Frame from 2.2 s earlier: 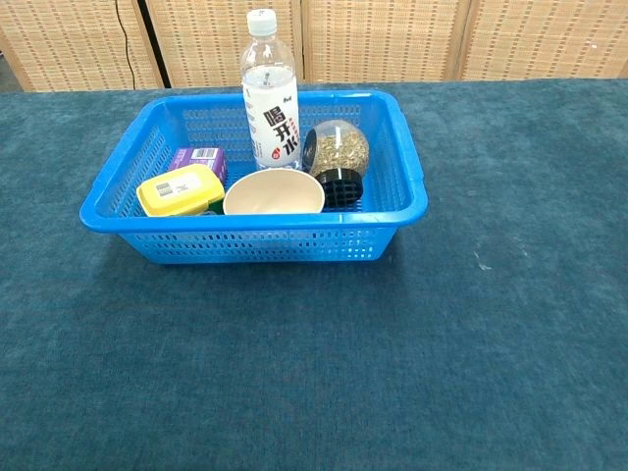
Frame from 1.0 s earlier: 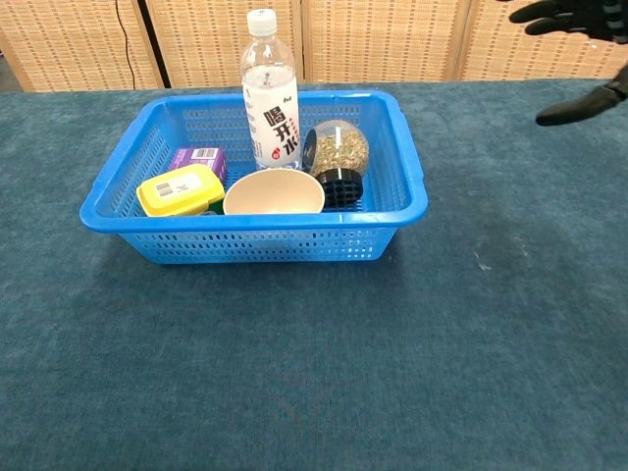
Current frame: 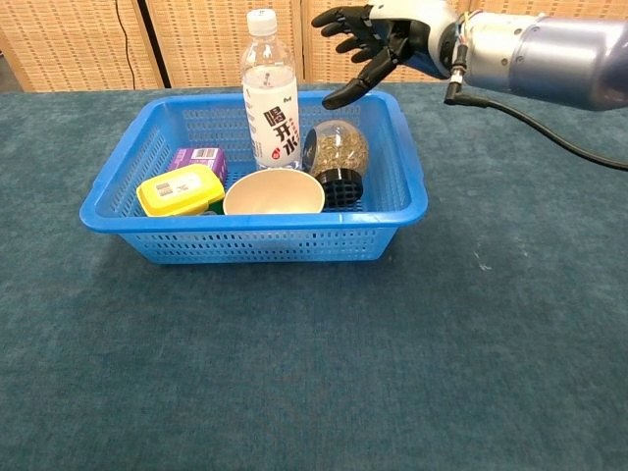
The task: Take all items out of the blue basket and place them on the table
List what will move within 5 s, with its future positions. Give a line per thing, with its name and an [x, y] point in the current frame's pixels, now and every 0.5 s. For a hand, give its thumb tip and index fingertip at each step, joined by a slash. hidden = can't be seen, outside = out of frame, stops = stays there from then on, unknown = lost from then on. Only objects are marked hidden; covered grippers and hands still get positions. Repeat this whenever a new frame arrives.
clear water bottle: [271, 103] [271, 103] [270, 94] [276, 46] [355, 0] [448, 41] [510, 86] stops
right robot hand: [326, 104]/[314, 23] [272, 88]/[276, 33] [255, 63]/[270, 17] [255, 41]/[270, 0] outside outside [506, 58]/[522, 3] outside [356, 121]/[289, 7] [345, 181]/[285, 91] [360, 194]/[298, 119]

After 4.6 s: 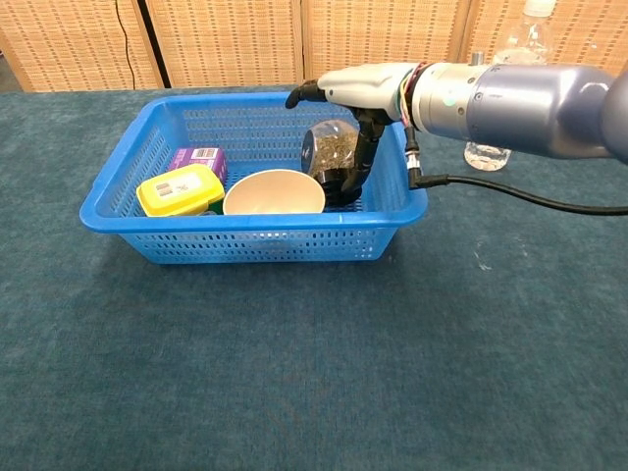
round spice jar with black lid: [335, 161] [335, 161] [329, 156] [310, 75] [432, 48] [555, 67] [543, 173] [557, 182] stops
beige bowl: [274, 203] [274, 203] [271, 202] [271, 193] [272, 191] [276, 192] [289, 196] stops
right robot hand: [346, 190]/[289, 105] [364, 195]/[300, 122] [354, 190]/[299, 124] [331, 121]/[279, 32] [456, 97]/[400, 4] [587, 108]/[524, 18] [586, 168]/[514, 75] [537, 131]/[458, 22] [388, 132]/[309, 33] [320, 173]/[265, 97] [305, 203]/[262, 141]

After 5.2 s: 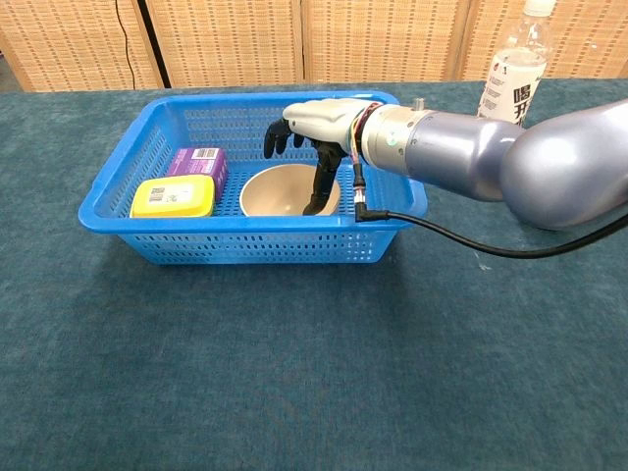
beige bowl: [290, 197] [297, 202] [309, 171] [342, 47] [526, 35] [547, 174] [493, 171] [504, 204] [500, 205] stops
left robot hand: outside outside outside outside outside outside outside [56, 151]/[145, 34] [123, 179]/[198, 81] [161, 211]/[222, 126] [155, 223]/[218, 145]
right robot hand: [306, 213]/[268, 155] [298, 198]/[282, 167] [301, 135]/[295, 123] [361, 0]/[348, 0] outside [559, 135]/[525, 95] outside outside outside outside outside

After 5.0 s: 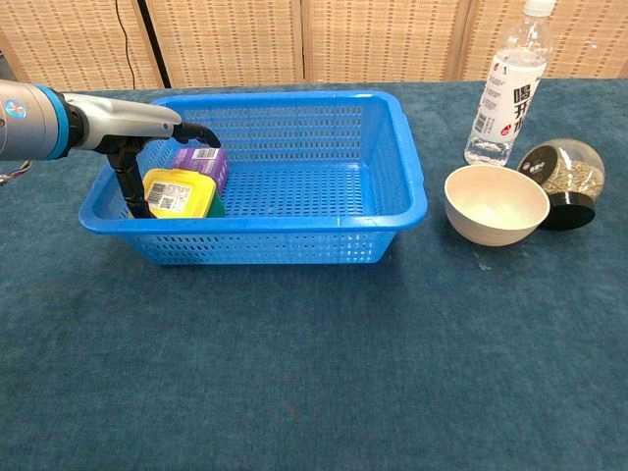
green tub with yellow lid: [182, 203] [195, 191] [216, 133] [83, 43] [42, 104] [63, 158] stops
purple packet: [198, 174] [201, 172] [203, 170] [203, 170] [203, 170] [203, 170] [203, 170] [203, 170] [204, 171] [211, 176] [237, 194]
left robot hand: [155, 223]/[218, 145] [173, 211]/[207, 157] [192, 158]/[225, 96] [63, 69]/[91, 16] [20, 106]/[44, 35] [74, 139]/[122, 46] [136, 164]/[195, 68] [164, 188]/[210, 104] [184, 208]/[226, 131] [198, 221]/[246, 146] [214, 225]/[281, 148]

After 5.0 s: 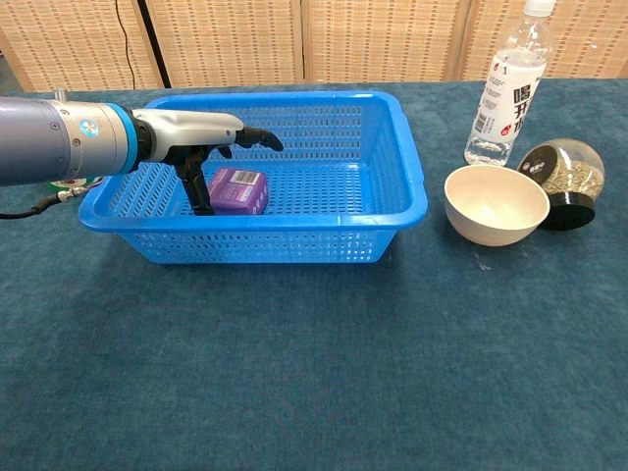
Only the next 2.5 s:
purple packet: [237, 194] [238, 197] [235, 193] [196, 80] [18, 105] [12, 229]
left robot hand: [214, 225]/[281, 148] [217, 227]/[277, 158] [230, 213]/[257, 181] [203, 102]/[223, 59] [21, 127]/[41, 88] [0, 196]/[33, 114]

